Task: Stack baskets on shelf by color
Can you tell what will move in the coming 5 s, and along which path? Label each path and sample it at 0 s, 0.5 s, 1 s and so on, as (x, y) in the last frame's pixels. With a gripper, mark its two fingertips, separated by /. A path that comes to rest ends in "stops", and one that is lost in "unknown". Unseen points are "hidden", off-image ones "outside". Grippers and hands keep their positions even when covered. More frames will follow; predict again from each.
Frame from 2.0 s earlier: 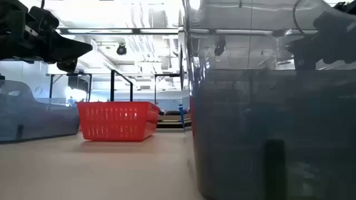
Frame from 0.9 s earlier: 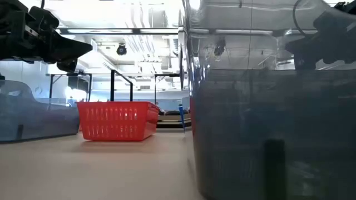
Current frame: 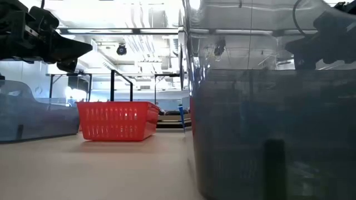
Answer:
robot's right gripper: (279, 68)/(279, 68) (279, 68)/(279, 68) (283, 26)/(283, 26) (265, 38)/(265, 38) (226, 72)/(225, 72) (246, 76)/(231, 83) (246, 120)/(237, 121) (222, 108)/(222, 108) (199, 79)/(199, 79) (213, 102)/(213, 102) (216, 107)/(216, 107)

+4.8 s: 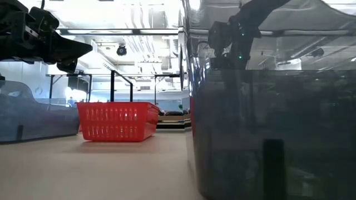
red plastic basket: (118, 121) (118, 121) (118, 121) (118, 121) (120, 113) (124, 95) (128, 77) (145, 78) (178, 105) stops
robot's right gripper: (216, 106)/(216, 106) (219, 111)/(219, 110) (208, 91)/(207, 89) (180, 67)/(179, 69) (132, 61)/(134, 64) (102, 114)/(111, 111) (110, 109)/(110, 109) (148, 71)/(148, 71) (173, 105)/(173, 105) (174, 106)/(174, 106) (181, 94)/(181, 92)

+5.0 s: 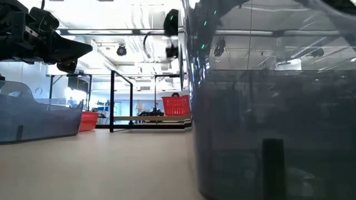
robot's left gripper: (90, 53)/(90, 53) (90, 53)/(90, 53) (90, 53)/(90, 53) (90, 53)/(90, 53) (90, 53)/(90, 53) (90, 53)/(90, 53) (90, 53)/(90, 53) (90, 47)/(90, 47) (94, 19)/(94, 19) (80, 45)/(80, 45) (3, 64)/outside
robot's right gripper: (181, 94)/(181, 92) (215, 98)/(216, 97) (213, 102)/(213, 102) (213, 102)/(213, 102) (214, 103)/(214, 102) (203, 84)/(204, 84) (172, 74)/(173, 76) (185, 90)/(185, 92) (188, 91)/(187, 93) stops

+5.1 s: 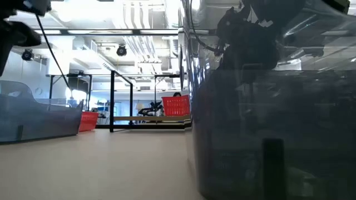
translucent gray bin: (28, 115) (28, 115) (57, 90) (122, 53) (139, 72) (140, 86) (141, 93) (142, 101) (144, 102) stops
robot's left gripper: outside outside (39, 65)/(39, 65) (125, 18)/(125, 18) (144, 65)/(144, 65) (143, 89)/(143, 89) (146, 93)/(146, 93) (150, 89)/(149, 91) (152, 88)/(152, 89) (157, 78)/(157, 79) (142, 53)/(141, 52)
robot's right gripper: (188, 93)/(188, 94) (189, 93)/(189, 93) (194, 97)/(193, 98) (202, 104)/(201, 104) (200, 102)/(200, 102) (199, 99)/(198, 100) (199, 99)/(198, 99) (199, 99)/(198, 99) (199, 99)/(198, 99) (199, 93)/(198, 93) (213, 54)/(212, 56)

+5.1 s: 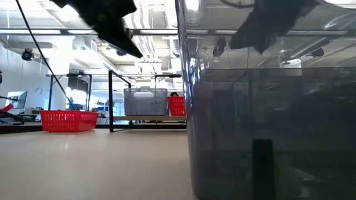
robot's left gripper: (140, 54)/(138, 53) (134, 53)/(131, 51) (134, 55)/(131, 53) (132, 58)/(129, 57) (132, 58)/(129, 56) (133, 56)/(130, 54) (134, 54)/(131, 52) (134, 54)/(131, 52) (135, 52)/(132, 51) stops
robot's right gripper: (223, 53)/(223, 55) (278, 83)/(279, 82) (271, 107)/(274, 106) (276, 120)/(279, 119) (275, 120)/(278, 119) (294, 114)/(294, 112) (304, 122)/(302, 119) (305, 122)/(302, 119) (306, 121)/(301, 118) (302, 124)/(300, 122) (300, 125)/(300, 125)

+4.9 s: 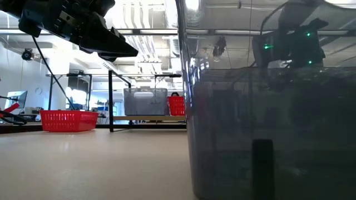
translucent gray bin: (268, 101) (268, 101) (268, 101) (268, 101) (268, 101) (268, 101) (268, 101) (268, 101) (268, 101) (266, 100) (260, 100)
robot's left gripper: (135, 51)/(132, 49) (135, 51)/(132, 50) (135, 51)/(132, 50) (136, 51)/(133, 50) (136, 51)/(133, 50) (135, 51)/(133, 50) (135, 52)/(132, 51) (115, 70)/(113, 70) (66, 88)/(63, 89) (71, 106)/(67, 110) (58, 117)/(57, 117)
robot's right gripper: (304, 129)/(304, 128) (279, 76)/(279, 76) (210, 41)/(210, 41) (215, 88)/(215, 88) (215, 88)/(215, 88) (214, 90)/(213, 89) (217, 94)/(217, 93) (193, 84)/(193, 84) (200, 105)/(201, 104) (210, 114)/(209, 113) (214, 114)/(214, 113)

